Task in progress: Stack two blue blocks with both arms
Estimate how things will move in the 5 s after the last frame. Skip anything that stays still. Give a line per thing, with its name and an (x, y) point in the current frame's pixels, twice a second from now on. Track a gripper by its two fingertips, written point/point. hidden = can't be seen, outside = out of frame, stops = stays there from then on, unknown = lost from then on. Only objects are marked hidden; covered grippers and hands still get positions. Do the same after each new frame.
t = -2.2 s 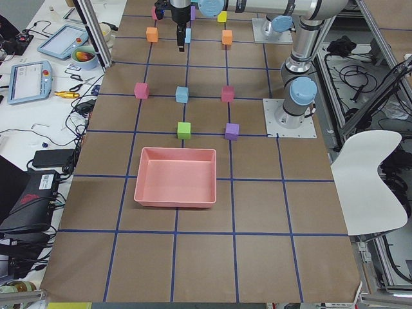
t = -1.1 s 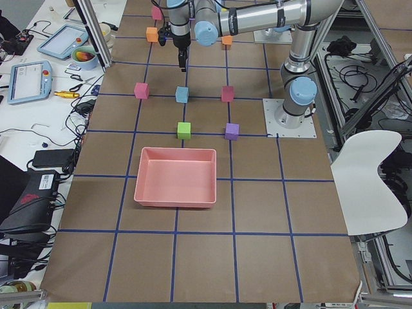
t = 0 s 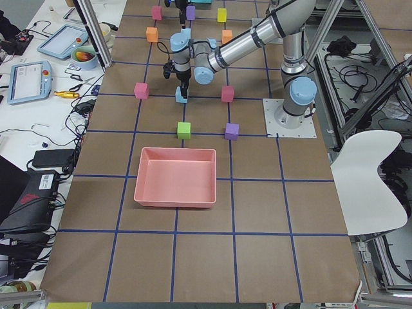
light blue block: (182, 95) (182, 95) (182, 95) (182, 95) (181, 95) (180, 94) (178, 93) (176, 91) (172, 88) (166, 85) (163, 82)
light blue block: (186, 35) (186, 35) (186, 35) (185, 34) (183, 34) (173, 41) (163, 47) (156, 54) (156, 59) stops
robot's left gripper: (186, 98)/(187, 86) (186, 101)/(187, 89) (182, 101)/(184, 89) (182, 100)/(184, 90) (182, 99)/(183, 92) (182, 97)/(183, 91) (179, 96)/(181, 90) (177, 95)/(178, 89) (174, 92)/(175, 86) (167, 90)/(168, 83) (162, 86)/(164, 79)
robot's right gripper: (184, 28)/(185, 19) (186, 35)/(187, 27) (186, 39)/(187, 31) (186, 40)/(186, 34) (182, 36)/(183, 31) (169, 36)/(171, 31) (159, 48)/(161, 43) (156, 58)/(157, 52) (156, 63)/(157, 58) stops

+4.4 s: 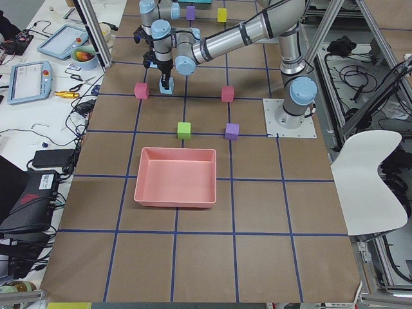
light blue block: (167, 86) (163, 83) (160, 78) (157, 70) (154, 61) (152, 52) stops
robot's left gripper: (168, 91)/(169, 84) (163, 86)/(164, 80) (161, 84)/(162, 77) (159, 77)/(160, 70) (155, 66)/(155, 60) (153, 56)/(153, 49) (153, 54)/(153, 47) (153, 55)/(153, 48) (153, 56)/(152, 50) (153, 57)/(153, 51) (153, 57)/(153, 46)
robot's right gripper: (156, 64)/(156, 59) (154, 65)/(155, 59) (154, 61)/(157, 53) (160, 39)/(163, 31) (178, 20)/(180, 11) (194, 9)/(196, 0) (194, 2)/outside outside (198, 0)/outside outside outside

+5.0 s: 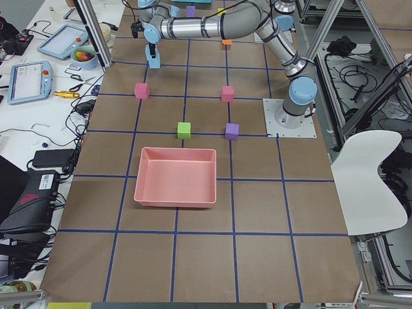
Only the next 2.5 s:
robot's left gripper: (153, 57)/(153, 47) (153, 48)/(154, 36) (164, 38)/(167, 26) (187, 39)/(189, 27) (194, 49)/(194, 36) (192, 50)/(192, 37)

